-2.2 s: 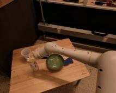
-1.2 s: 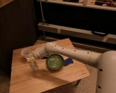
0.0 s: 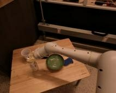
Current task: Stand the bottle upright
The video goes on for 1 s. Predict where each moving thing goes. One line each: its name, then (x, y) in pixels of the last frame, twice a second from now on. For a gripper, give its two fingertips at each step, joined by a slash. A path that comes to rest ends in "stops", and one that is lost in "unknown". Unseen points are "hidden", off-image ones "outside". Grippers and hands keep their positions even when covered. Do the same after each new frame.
robot's right gripper: (27, 59)/(28, 56) (27, 61)/(28, 54) (27, 64)/(29, 52)

